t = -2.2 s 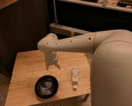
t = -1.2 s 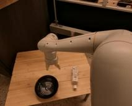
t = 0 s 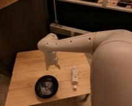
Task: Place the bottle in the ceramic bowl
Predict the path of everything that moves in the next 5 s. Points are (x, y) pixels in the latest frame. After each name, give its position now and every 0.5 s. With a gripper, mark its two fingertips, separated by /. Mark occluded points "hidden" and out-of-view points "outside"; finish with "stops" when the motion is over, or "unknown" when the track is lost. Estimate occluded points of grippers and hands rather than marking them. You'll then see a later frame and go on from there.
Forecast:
robot's right gripper: (46, 69)/(59, 68) (46, 69)/(59, 68) (46, 69)/(59, 68) (48, 70)/(61, 69) (59, 62)/(71, 62) (65, 59)/(77, 61) (66, 63)/(78, 65) (66, 67)/(77, 69) (67, 69)/(77, 71) stops

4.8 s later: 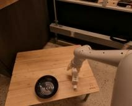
clear plastic bottle with white cap: (75, 78) (75, 78) (75, 78) (75, 78) (75, 78) (75, 78) (75, 78) (75, 78) (75, 78) (74, 78) (69, 78)
robot's right gripper: (66, 69)/(77, 71) (65, 67)/(76, 69) (65, 59)/(78, 59) (66, 57)/(79, 57) (66, 63)/(77, 64) (66, 68)/(77, 69) (69, 69)/(80, 71) (69, 68)/(80, 70) (67, 70)/(78, 71) (65, 71)/(76, 73) (63, 70)/(70, 71)

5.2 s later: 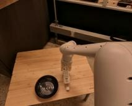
clear plastic bottle with white cap: (66, 78) (66, 78) (66, 72) (62, 66) (54, 68) (49, 75) (48, 80) (48, 81) stops
robot's right gripper: (63, 70)/(67, 69) (63, 70)/(64, 70) (67, 65)/(68, 65) (64, 58)/(65, 58) (54, 60)/(55, 60) (48, 67)/(49, 67) (43, 72)/(50, 70) (40, 75)/(54, 72) stops

